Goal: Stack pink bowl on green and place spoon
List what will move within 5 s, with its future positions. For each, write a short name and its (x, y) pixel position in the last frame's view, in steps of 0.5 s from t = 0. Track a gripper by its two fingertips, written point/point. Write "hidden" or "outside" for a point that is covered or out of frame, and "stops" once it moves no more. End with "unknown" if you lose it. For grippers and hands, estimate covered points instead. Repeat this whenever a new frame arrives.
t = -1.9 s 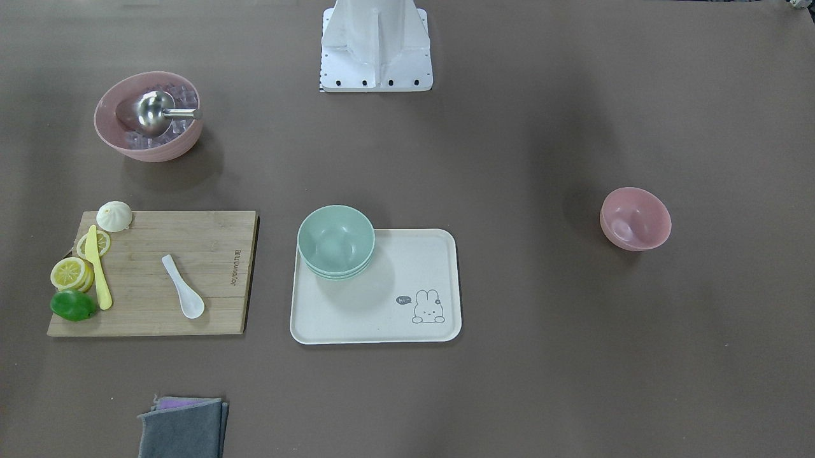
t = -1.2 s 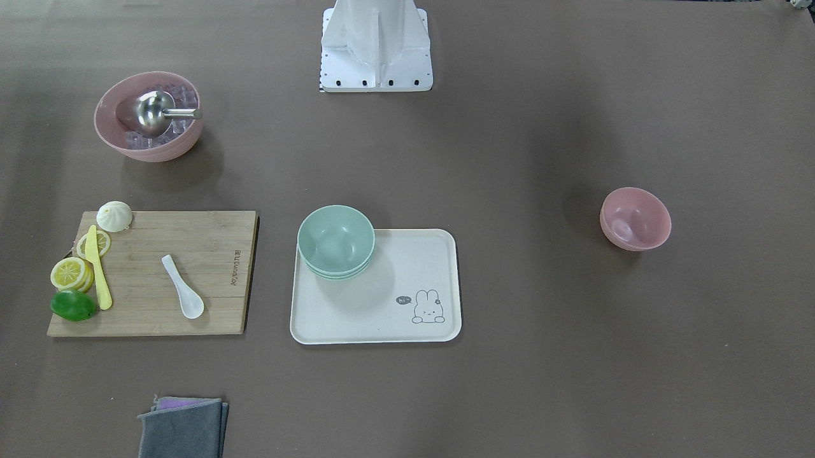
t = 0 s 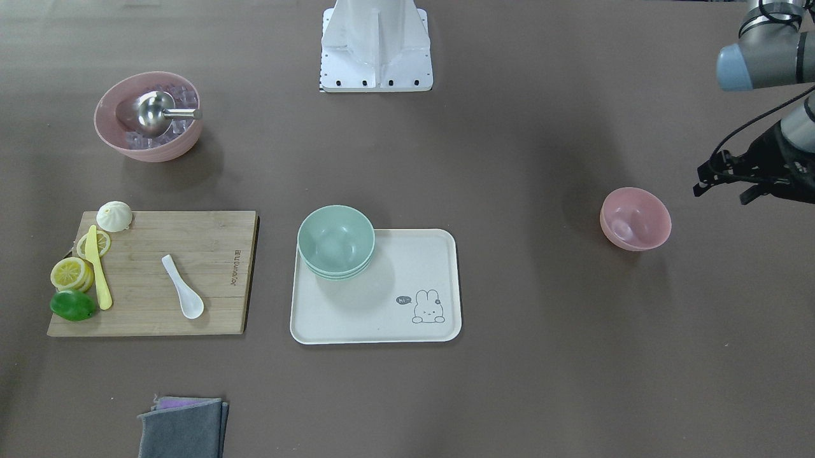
small pink bowl: (635, 219) (635, 219) (635, 219) (633, 220) (626, 220) (618, 220) (610, 220) (581, 214) (549, 207) (490, 199) (430, 202)
robot's left gripper: (758, 207)/(711, 199) (713, 228)/(673, 221) (693, 231)/(672, 227) (685, 230)/(674, 228) (675, 227)/(673, 226) (661, 227)/(659, 227) (650, 223)/(648, 223) (626, 218)/(625, 217) (594, 204)/(593, 204) (538, 193)/(536, 193) (473, 195)/(471, 195)

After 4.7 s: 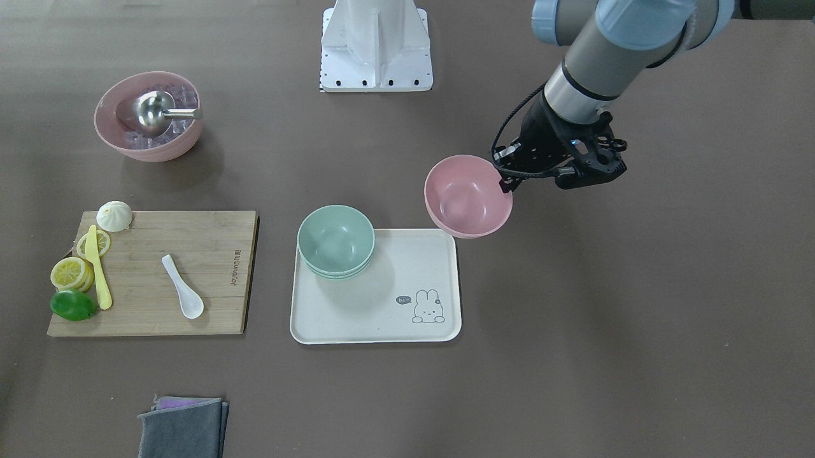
small pink bowl: (469, 196) (408, 205) (365, 220) (355, 223) (352, 224) (348, 225) (342, 229) (336, 232) stops
robot's left gripper: (513, 191)/(511, 192) (449, 198)/(448, 199) (401, 212)/(400, 212) (395, 216)/(394, 216) (394, 216)/(392, 216) (390, 217)/(388, 218) (383, 226)/(381, 227) (377, 225)/(375, 225) (376, 226)/(375, 226) (374, 225)/(373, 226) (374, 230)/(369, 232)

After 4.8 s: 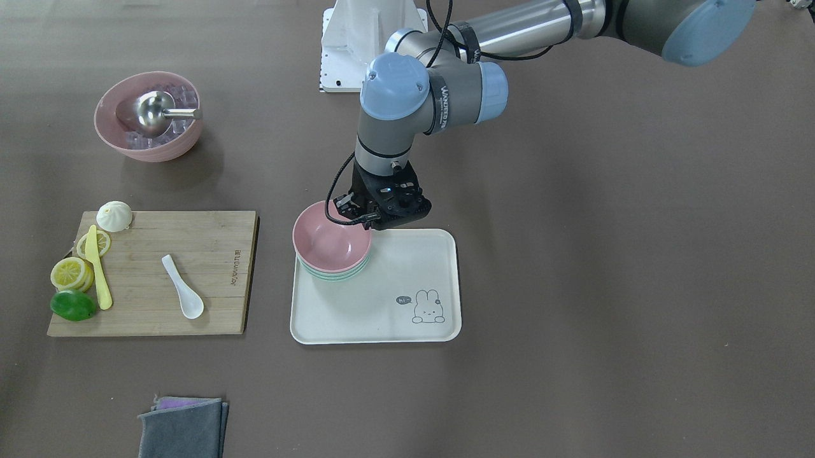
robot's left gripper: (373, 229)/(371, 230) (386, 230)/(365, 234) (482, 210)/(430, 214) (640, 209)/(584, 206) (803, 201)/(742, 191) outside/(795, 180) outside/(798, 174) stops
robot's right gripper: outside outside outside outside (18, 186)/outside (74, 213)/(13, 243) (112, 224)/(54, 255) (145, 236)/(89, 267) (160, 243)/(106, 273) (164, 245)/(111, 276) (166, 245)/(112, 276)

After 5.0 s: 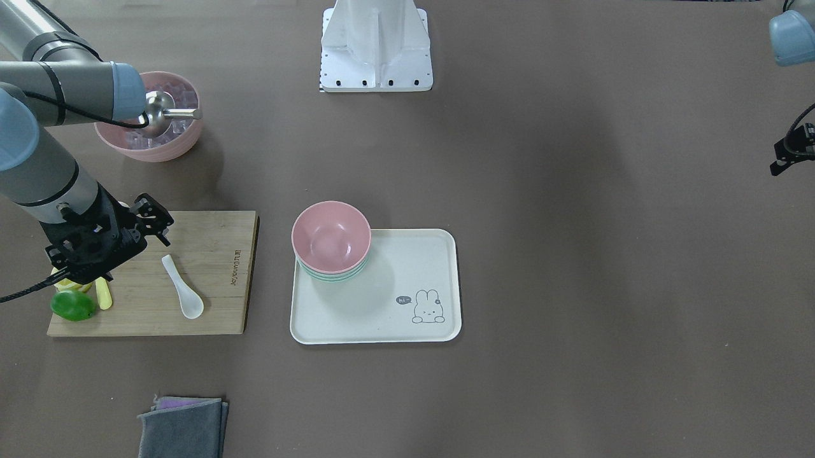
robot's right gripper: (166, 245)/(112, 276) (168, 246)/(115, 277) (172, 249)/(119, 279) (176, 251)/(124, 282) (179, 251)/(127, 283) (183, 251)/(131, 282) (195, 256)/(144, 288) (197, 268)/(150, 299) (185, 264)/(140, 291) (189, 261)/(150, 284) (191, 261)/(158, 281)

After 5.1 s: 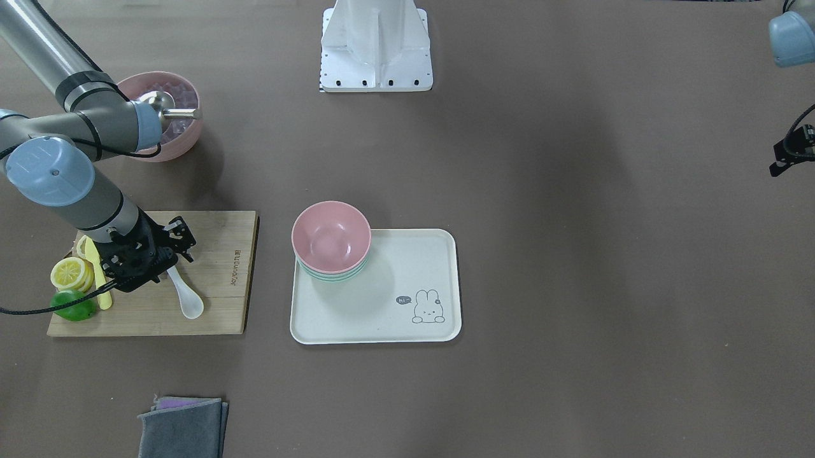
white soup spoon: (185, 290) (185, 290) (190, 292) (226, 272) (270, 247) (313, 221) (325, 221) (326, 227) stops
robot's left gripper: outside/(797, 175) outside/(797, 175) outside/(797, 175) outside/(798, 175) outside/(798, 174) outside/(798, 175) outside/(798, 175) outside/(798, 175) outside/(798, 175) outside/(802, 174) outside
robot's right gripper: (191, 261)/(159, 281) (187, 266)/(167, 278) (184, 272)/(176, 277) (213, 262)/(203, 266) (293, 212)/(283, 214) (328, 195)/(318, 196) (329, 201)/(319, 202) (334, 210)/(310, 214) (333, 217)/(281, 223) (259, 248)/(199, 255) (120, 267)/(51, 278)

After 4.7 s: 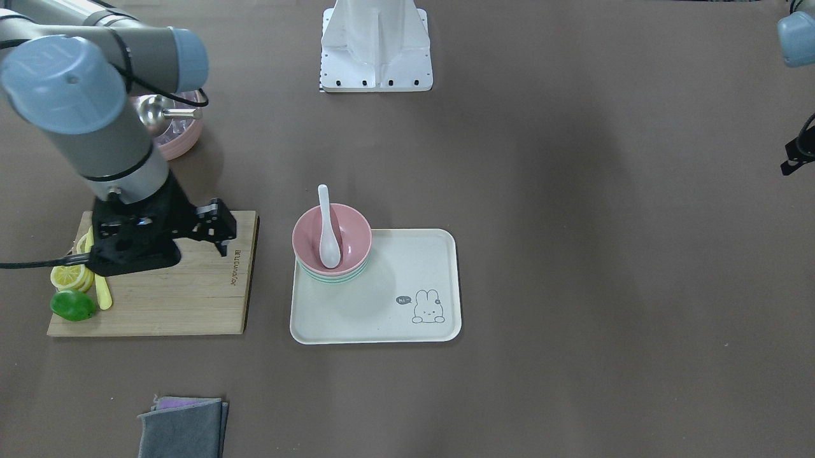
robot's left gripper: outside/(813, 173) outside outside outside outside outside outside outside outside outside outside
robot's right gripper: (213, 257)/(149, 266) (63, 267)/outside outside outside outside outside outside outside stops

